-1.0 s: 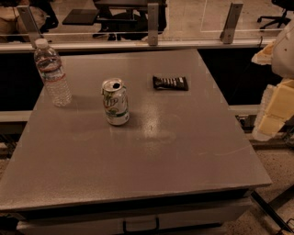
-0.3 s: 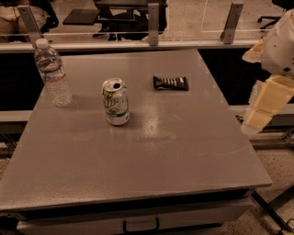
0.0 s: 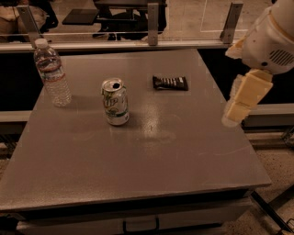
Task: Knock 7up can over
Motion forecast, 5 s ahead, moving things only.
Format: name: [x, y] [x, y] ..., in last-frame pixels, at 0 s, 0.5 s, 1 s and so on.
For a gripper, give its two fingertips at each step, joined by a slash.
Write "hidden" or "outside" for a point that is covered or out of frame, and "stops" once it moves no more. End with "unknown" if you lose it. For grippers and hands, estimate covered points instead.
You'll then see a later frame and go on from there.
7up can: [115, 102] [115, 102] [115, 102] [115, 102] [115, 102] [115, 102] [115, 102] [117, 100] [121, 92] [131, 83] [137, 82]
robot gripper with yellow fingers: [229, 123]/[228, 112] [195, 120]/[196, 108] [168, 116]/[169, 104] [143, 112]/[145, 100] [123, 111]/[126, 99] [112, 116]/[115, 102] [106, 115]/[109, 102] [105, 109]/[108, 98] [111, 100]/[113, 90] [123, 92]/[123, 83] [131, 92]/[130, 82]

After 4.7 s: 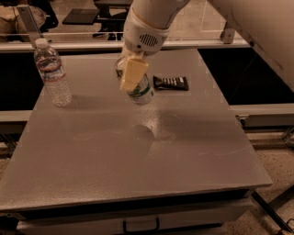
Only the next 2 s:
7up can: [134, 80] [139, 83] [141, 87] [133, 96] [108, 116]
robot gripper with yellow fingers: [127, 90]/[127, 80] [133, 93]/[132, 83] [135, 96]/[134, 86] [136, 102]/[134, 91] [138, 114]/[135, 100]

